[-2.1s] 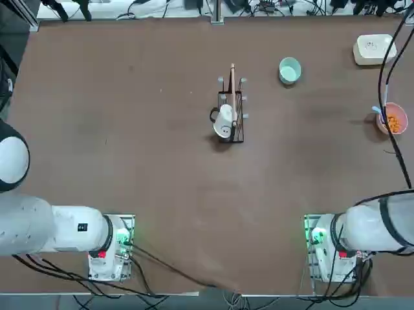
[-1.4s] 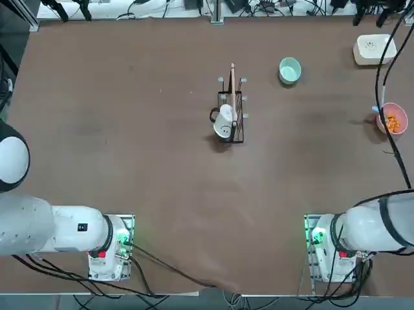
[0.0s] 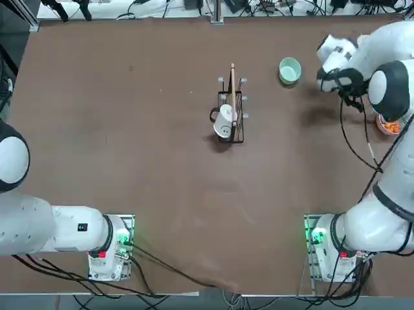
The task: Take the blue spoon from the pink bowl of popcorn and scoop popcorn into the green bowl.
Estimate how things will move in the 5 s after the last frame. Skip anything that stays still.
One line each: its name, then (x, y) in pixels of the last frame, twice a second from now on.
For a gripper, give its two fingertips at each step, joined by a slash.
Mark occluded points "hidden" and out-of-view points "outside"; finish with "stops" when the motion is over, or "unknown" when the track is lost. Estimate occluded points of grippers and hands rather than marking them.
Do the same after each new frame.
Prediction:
right gripper: (362, 112)/(383, 101) (368, 116)/(381, 107) (371, 114)/(378, 109) (373, 114)/(378, 111) (375, 115)/(379, 112) (374, 114)/(379, 111) (372, 109)/(376, 106) (365, 96)/(369, 93) (348, 78)/(352, 75) (327, 61)/(331, 59) (301, 54)/(305, 52)

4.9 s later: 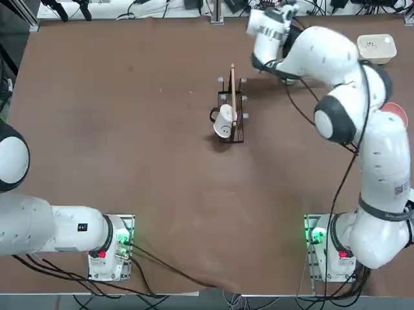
blue spoon: hidden hidden hidden hidden hidden (337, 67) (371, 84) (388, 104) (388, 112) (382, 108) (382, 108)
right gripper: (305, 55)/(309, 52) (290, 53)/(294, 50) (283, 52)/(287, 49) (285, 46)/(289, 45) (298, 49)/(302, 47) (334, 62)/(338, 60) (367, 78)/(371, 76) (384, 98)/(388, 96) (385, 108)/(391, 105) (377, 104)/(391, 99) (366, 91)/(386, 92)

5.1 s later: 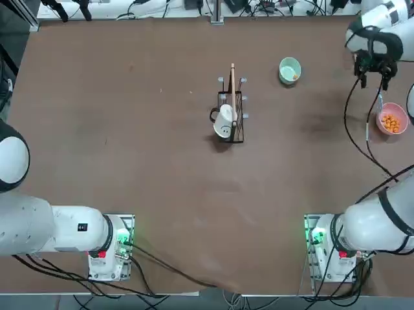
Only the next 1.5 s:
right gripper: (363, 88)/(385, 90) (351, 59)/(373, 62) (339, 31)/(361, 34) (332, 17)/(355, 20)

